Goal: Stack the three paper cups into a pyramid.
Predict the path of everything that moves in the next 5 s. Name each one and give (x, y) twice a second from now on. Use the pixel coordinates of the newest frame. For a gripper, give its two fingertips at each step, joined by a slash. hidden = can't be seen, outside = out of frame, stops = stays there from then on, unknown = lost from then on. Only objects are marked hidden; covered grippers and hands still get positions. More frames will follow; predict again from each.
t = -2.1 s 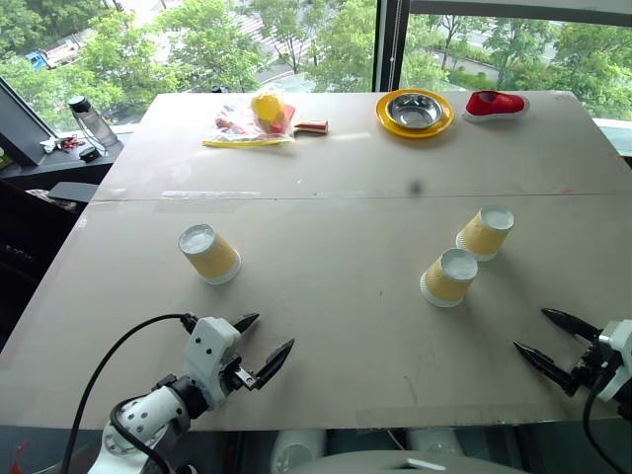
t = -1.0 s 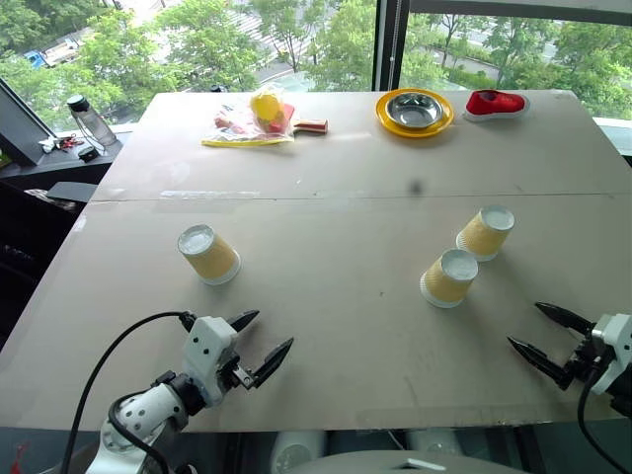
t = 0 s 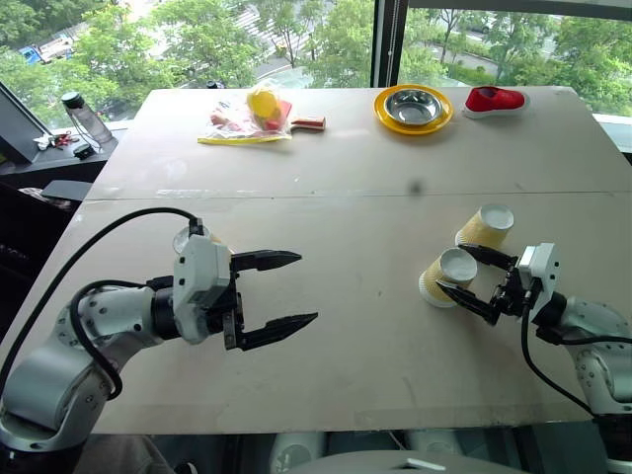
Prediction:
yellow paper cup: (449, 277) (424, 248) (344, 221) (342, 228) stops
yellow paper cup: (485, 233) (477, 230) (483, 230) (477, 229) (477, 229) (477, 229) (447, 220) (414, 225) (391, 228) (385, 231) (385, 231)
left gripper: (302, 257)/(318, 313) (299, 253)/(320, 305) (259, 231)/(294, 263) (289, 225)/(320, 261) (342, 217)/(364, 263) (342, 216)/(363, 261) (333, 231)/(357, 275) (311, 240)/(338, 279) (295, 242)/(325, 279) (288, 242)/(320, 278) (258, 245)/(298, 272)
right gripper: (458, 245)/(436, 281) (441, 222)/(414, 247) (351, 194)/(329, 220) (408, 195)/(378, 225) (510, 191)/(466, 214) (507, 206)/(466, 222) (472, 201)/(439, 217) (434, 204)/(405, 223) (407, 205)/(381, 227) (397, 202)/(368, 238) (423, 219)/(398, 257)

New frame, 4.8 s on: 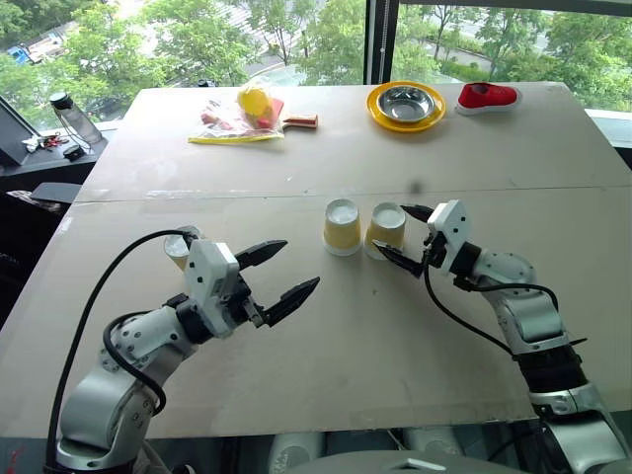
yellow paper cup: (196, 257) (199, 256) (206, 252) (209, 250) (212, 245) (237, 223) (299, 208) (360, 194) (376, 191) stops
left gripper: (287, 241)/(320, 277) (214, 251)/(265, 263) (171, 249)/(226, 251) (170, 238)/(224, 242) (180, 224)/(227, 227) (215, 198)/(246, 204) (290, 178)/(313, 193) (364, 159)/(380, 182) (383, 152)/(399, 182) (386, 146)/(405, 186) (350, 122)/(374, 170)
right gripper: (400, 205)/(371, 240) (458, 240)/(438, 282) (486, 253)/(484, 313) (495, 254)/(498, 320) (494, 248)/(495, 312) (499, 245)/(495, 306) (518, 237)/(504, 294) (537, 229)/(513, 282) (547, 230)/(520, 282) (555, 236)/(526, 289) (550, 242)/(524, 291)

